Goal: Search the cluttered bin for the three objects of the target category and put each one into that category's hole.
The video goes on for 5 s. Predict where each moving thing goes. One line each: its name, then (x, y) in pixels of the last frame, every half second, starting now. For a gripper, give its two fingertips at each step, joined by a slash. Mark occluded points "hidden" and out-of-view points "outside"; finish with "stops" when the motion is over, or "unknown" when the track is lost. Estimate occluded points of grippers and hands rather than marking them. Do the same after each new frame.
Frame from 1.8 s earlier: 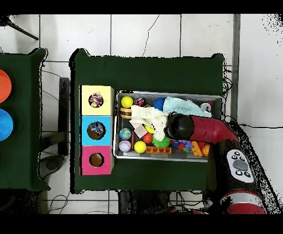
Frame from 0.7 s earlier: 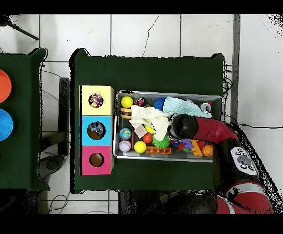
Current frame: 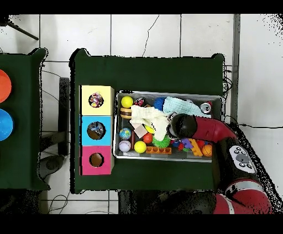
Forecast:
light blue cloth: (183, 110) (182, 111) (182, 112) (181, 113) (179, 115) (172, 122) (168, 126) (167, 125) (166, 125) (164, 126) (162, 126)
gripper: (178, 121)/(178, 121) (177, 120)/(177, 120) (178, 122)/(178, 122) (186, 122)/(186, 122) (174, 127)/(174, 127) (163, 135)/(163, 135) (158, 138)/(158, 138) (156, 136)/(156, 136) (155, 134)/(155, 134) (152, 133)/(152, 133) (152, 135)/(152, 135)

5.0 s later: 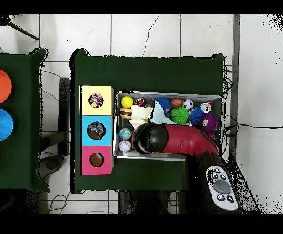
light blue cloth: (162, 126) (156, 127) stops
gripper: (152, 135)/(152, 135) (145, 130)/(145, 130) (143, 130)/(143, 130) (148, 128)/(148, 128) (150, 127)/(150, 127) (147, 125)/(154, 131) (151, 123)/(158, 129) (157, 120)/(164, 127) (161, 114)/(168, 121) (172, 113)/(179, 119) (178, 115)/(185, 121)

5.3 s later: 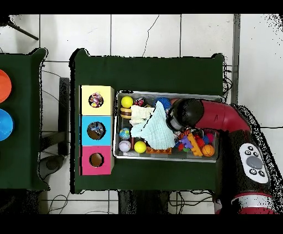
gripper: (176, 117)/(183, 122) (172, 115)/(179, 121) (174, 113)/(180, 119) (177, 115)/(184, 121) (177, 116)/(184, 122) (179, 115)/(186, 121) (183, 111)/(190, 116) (186, 108)/(193, 114) (184, 105)/(190, 110) (184, 103)/(191, 108) (186, 102)/(193, 107)

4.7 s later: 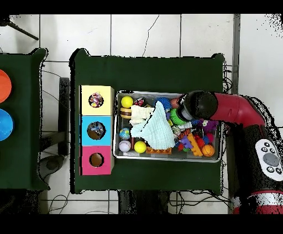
gripper: (185, 102)/(192, 108) (185, 102)/(193, 108) (181, 106)/(188, 112) (177, 111)/(184, 117) (176, 113)/(183, 118) (180, 111)/(187, 117) (183, 110)/(191, 116) (183, 111)/(191, 116) (182, 112)/(190, 118) (180, 113)/(188, 119) (179, 115)/(186, 120)

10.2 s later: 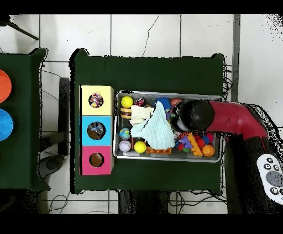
gripper: (182, 111)/(190, 116) (182, 111)/(189, 117) (180, 111)/(188, 117) (178, 112)/(186, 118) (177, 113)/(184, 119) (175, 114)/(183, 119) (173, 116)/(181, 121) (174, 117)/(181, 122) (173, 119)/(181, 124) (173, 119)/(181, 124) (175, 116)/(183, 121)

